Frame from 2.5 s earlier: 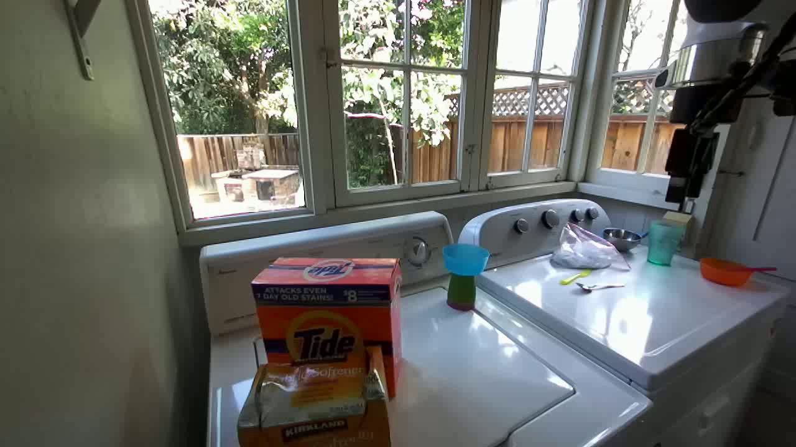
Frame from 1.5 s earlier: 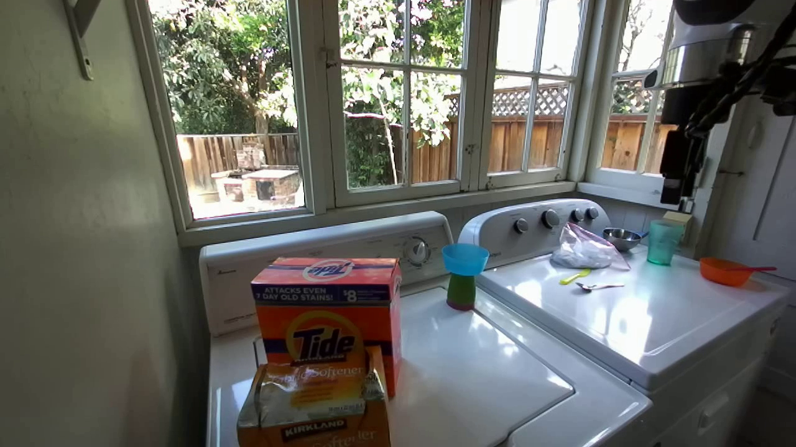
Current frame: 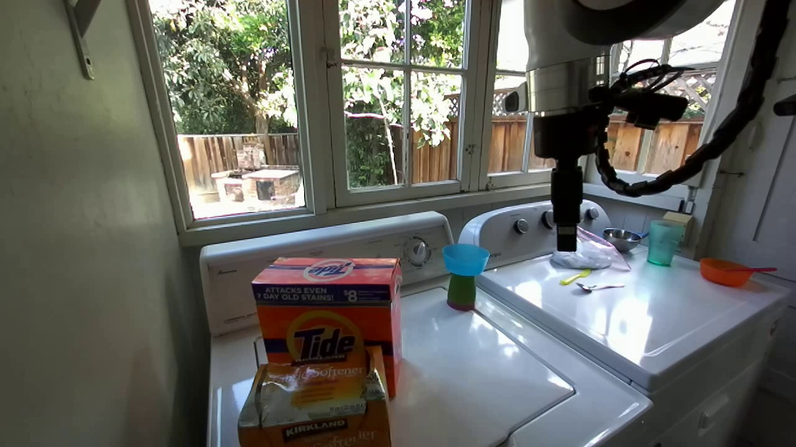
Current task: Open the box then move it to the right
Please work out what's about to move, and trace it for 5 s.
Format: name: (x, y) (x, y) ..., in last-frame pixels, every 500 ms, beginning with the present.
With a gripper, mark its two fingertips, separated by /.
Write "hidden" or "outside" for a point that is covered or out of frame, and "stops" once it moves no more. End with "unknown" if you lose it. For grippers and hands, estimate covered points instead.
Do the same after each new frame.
gripper: (567, 225)/(567, 250) (506, 230)/(484, 264) (438, 246)/(408, 292) (396, 260)/(372, 305) (381, 260)/(363, 308) (359, 249)/(349, 302) (353, 259)/(343, 311) (342, 255)/(333, 306) (325, 251)/(320, 303) (328, 249)/(327, 301) (333, 250)/(332, 301)

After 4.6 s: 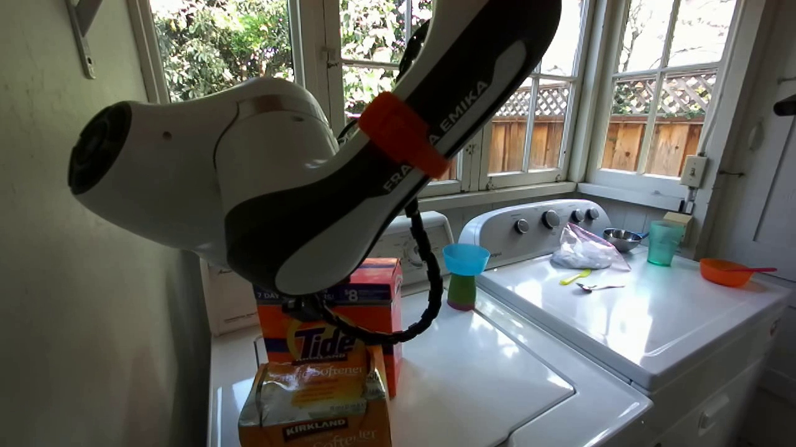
gripper: (330, 249)/(329, 301) (334, 249)/(332, 300) (336, 251)/(334, 301) (329, 238)/(325, 288) (333, 201)/(325, 251) (374, 187)/(364, 230) (388, 190)/(374, 230) (367, 206)/(349, 244) (345, 237)/(329, 271) (349, 243)/(334, 274) (349, 239)/(334, 265)

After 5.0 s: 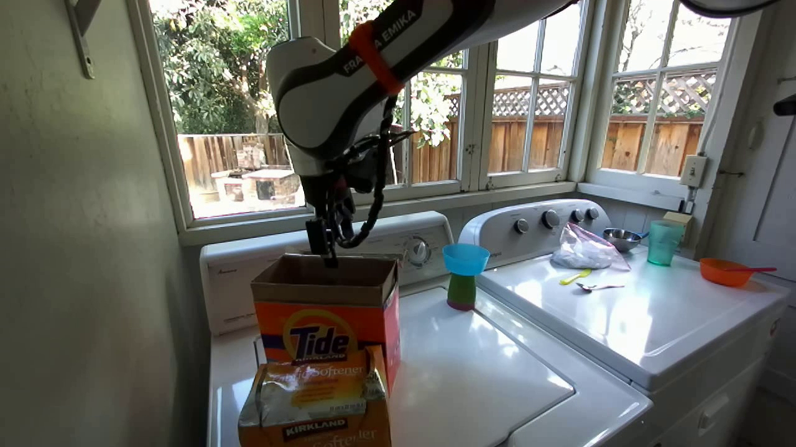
orange Tide detergent box: (327, 325) (327, 325) (327, 325) (327, 326) (328, 322) (323, 305) (345, 258) (368, 229) (405, 200) (420, 194) (432, 189)
gripper: (349, 239)/(334, 265) (345, 253)/(330, 277) (350, 266)/(334, 289) (350, 276)/(341, 289) (346, 283)/(346, 284) (342, 268)/(341, 269) (357, 221)/(357, 221) (375, 194)/(375, 195) (419, 166)/(418, 167) (420, 167)/(420, 168) (442, 159)/(442, 159)

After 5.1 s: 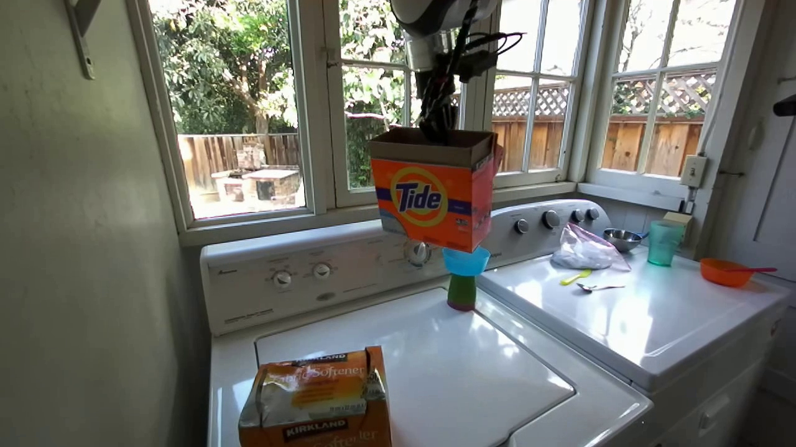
orange Tide detergent box: (434, 189) (465, 167) (482, 156) (510, 158) (548, 167) (565, 186) (571, 201) (584, 214) (597, 228) stops
gripper: (446, 156)/(446, 157) (482, 135)/(481, 136) (499, 126)/(498, 126) (520, 128)/(519, 129) (563, 137)/(562, 137) (578, 164)/(577, 165) (579, 170)/(578, 171) (588, 184)/(587, 184) (608, 202)/(607, 202) stops

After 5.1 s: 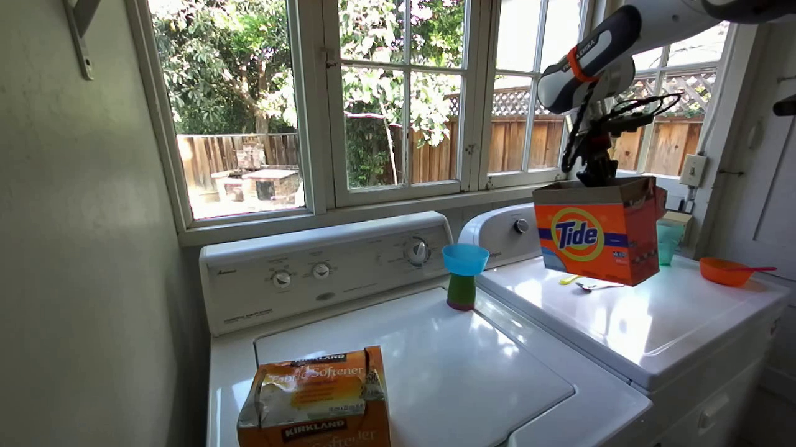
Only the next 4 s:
orange Tide detergent box: (598, 231) (590, 240) (573, 248) (565, 249) (562, 252) stops
gripper: (608, 202)/(607, 203) (600, 213)/(599, 213) (584, 223)/(583, 224) (576, 226)/(575, 226) (572, 227)/(571, 228) (572, 231)/(571, 231) (575, 231)/(567, 234) (579, 219)/(561, 226) (583, 207)/(561, 215)

